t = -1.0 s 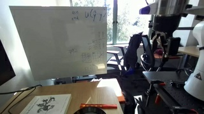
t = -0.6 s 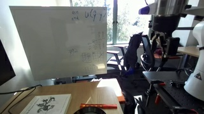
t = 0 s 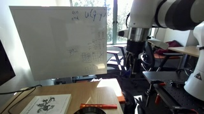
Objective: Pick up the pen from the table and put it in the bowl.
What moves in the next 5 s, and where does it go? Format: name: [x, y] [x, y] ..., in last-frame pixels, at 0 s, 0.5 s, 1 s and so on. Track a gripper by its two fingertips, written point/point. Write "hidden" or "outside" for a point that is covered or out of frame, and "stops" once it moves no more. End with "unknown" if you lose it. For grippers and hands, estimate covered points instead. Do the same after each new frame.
orange pen: [98, 106] [98, 106] [98, 106] [98, 106] [98, 106] [98, 106] [98, 106] [98, 106] [97, 101] [90, 93] hidden
gripper: [127, 67]/[132, 77] [114, 85]/[116, 96] [105, 95]/[105, 106] [103, 102]/[104, 111] [102, 105]/[102, 107] [102, 104]/[102, 107] [103, 101]/[103, 111] [102, 104]/[102, 108] [101, 103]/[101, 105] [95, 90]/[95, 92] [87, 101]/[87, 103]

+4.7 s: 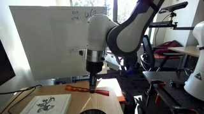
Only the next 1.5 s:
gripper: [92, 91]/[92, 92] [84, 108]/[84, 110] outside outside

